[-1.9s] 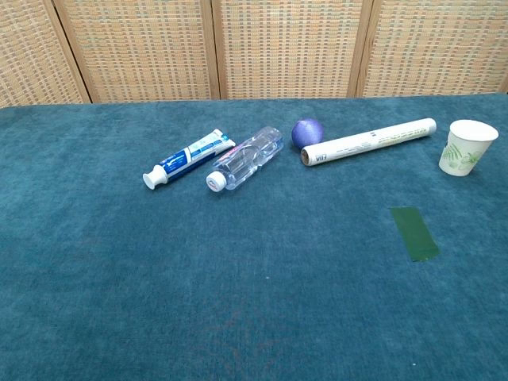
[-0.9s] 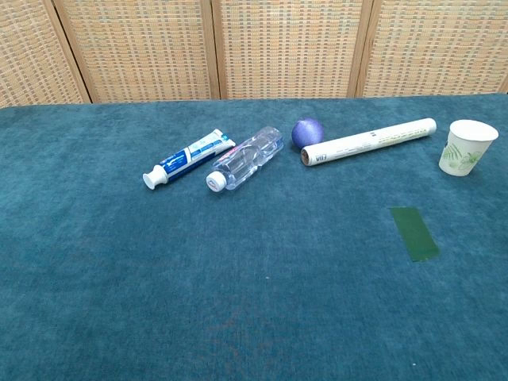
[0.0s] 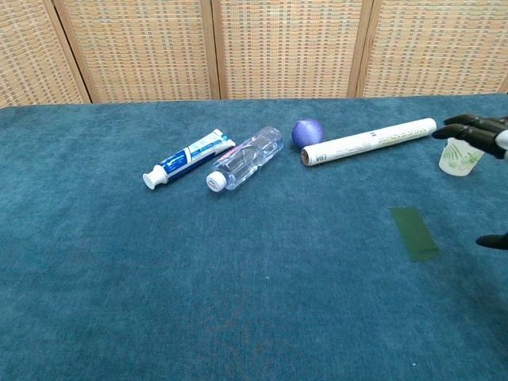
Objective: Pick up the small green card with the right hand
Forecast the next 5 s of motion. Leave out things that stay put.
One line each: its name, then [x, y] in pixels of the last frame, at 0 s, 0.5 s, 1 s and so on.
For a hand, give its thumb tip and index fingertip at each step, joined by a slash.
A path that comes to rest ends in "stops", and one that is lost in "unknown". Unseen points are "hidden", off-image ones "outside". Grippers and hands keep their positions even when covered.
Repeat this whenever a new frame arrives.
right hand: [476, 241]/[433, 135] [443, 259]/[404, 165] [434, 256]/[402, 171] [430, 258]/[400, 176] [428, 259]/[400, 180] [425, 258]/[399, 183] [423, 255]/[398, 185] [422, 241]/[399, 182] [426, 219]/[405, 166] [450, 219]/[428, 165] [465, 239]/[440, 177]

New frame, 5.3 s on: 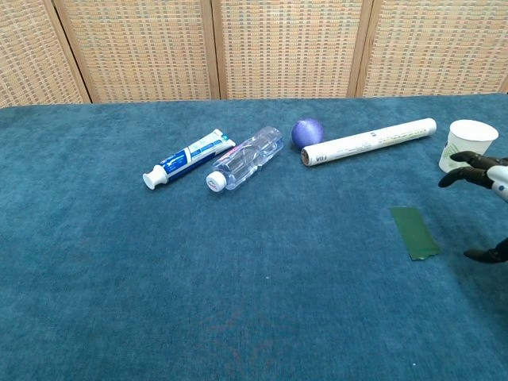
right hand: [464, 253]/[439, 185] [452, 264]/[427, 191] [439, 263]/[415, 192] [433, 261]/[411, 192] [427, 266]/[406, 198] [417, 257]/[398, 192] [413, 250]/[394, 186] [414, 251]/[409, 209] [414, 249]/[419, 228] [413, 242]/[419, 229] [415, 239]/[419, 231]

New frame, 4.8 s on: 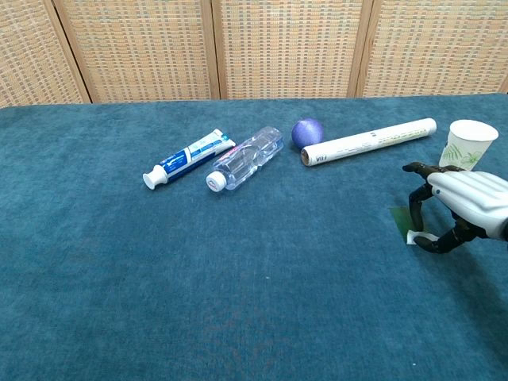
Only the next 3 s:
small green card: [413, 226] [414, 226] [414, 225] [412, 217] [404, 194] [415, 150] [487, 172]
right hand: [414, 239]/[419, 230] [415, 238]/[420, 233] [414, 237]/[419, 232] [406, 218]/[411, 214] [390, 182]/[395, 178] [404, 131]/[409, 126] outside

